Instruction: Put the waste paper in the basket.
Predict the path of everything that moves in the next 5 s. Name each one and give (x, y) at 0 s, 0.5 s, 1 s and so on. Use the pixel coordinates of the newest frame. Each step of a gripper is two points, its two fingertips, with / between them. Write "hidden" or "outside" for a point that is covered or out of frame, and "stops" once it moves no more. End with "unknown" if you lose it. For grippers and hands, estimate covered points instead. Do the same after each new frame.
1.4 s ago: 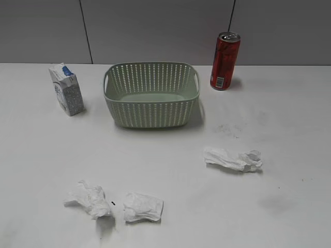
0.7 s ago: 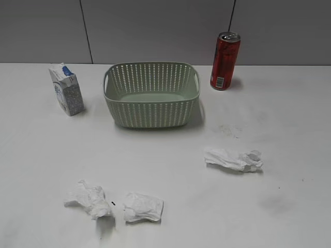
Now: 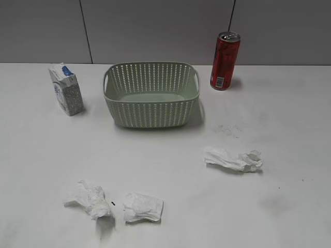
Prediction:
long crumpled white tissue: (234, 160) (234, 160) (234, 160) (236, 162) (240, 162) (241, 162) (238, 163) (198, 58) (170, 54) (144, 98) (142, 99)
robot's right gripper: outside (329, 137)/outside (242, 144)/(268, 129) (218, 161)/(240, 145) (217, 171)/(235, 157) (218, 168)/(229, 160) (220, 163)/(220, 163) (183, 43)/(183, 43) (158, 52)/(158, 52) (146, 71)/(170, 62) (176, 87)/(200, 74)

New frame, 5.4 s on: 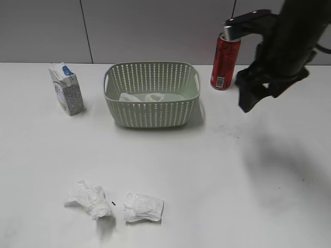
crumpled white tissue: (89, 200) (89, 200) (89, 200) (89, 200) (93, 208) (97, 214) (100, 191) (118, 113) (138, 55) (143, 67) (146, 93)
robot's left gripper: outside outside (29, 156)/(53, 173) (77, 188)/(98, 206) (82, 196)/(103, 213) (89, 206)/(99, 215) (99, 189)/(99, 189) (125, 86)/(125, 86) (142, 49)/(142, 50) (128, 65)/(150, 79) (46, 46)/(71, 57)
robot's right gripper: (261, 105)/(288, 93) outside outside outside stops

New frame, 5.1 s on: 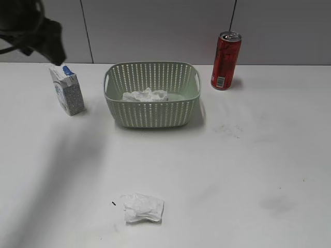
folded white tissue: (143, 208) (143, 208) (143, 208) (143, 208) (143, 208) (142, 211) (143, 159) (146, 94) (149, 56) (154, 94) (154, 94)
robot's left gripper: (24, 48)/(50, 57) outside outside outside stops
robot's right gripper: outside outside (297, 140)/(326, 128) (166, 187)/(188, 161) (126, 229)/(144, 196) (133, 226)/(147, 194) (130, 199)/(132, 195) (108, 75)/(108, 75) (148, 61)/(148, 61) (143, 89)/(167, 79) (190, 80)/(215, 71)

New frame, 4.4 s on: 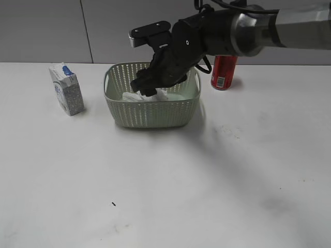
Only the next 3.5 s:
robot's right gripper: (143, 90)/(164, 81) (170, 81)/(195, 71) (236, 67)/(264, 62) (288, 74)/(319, 71) (330, 149)/outside outside outside outside

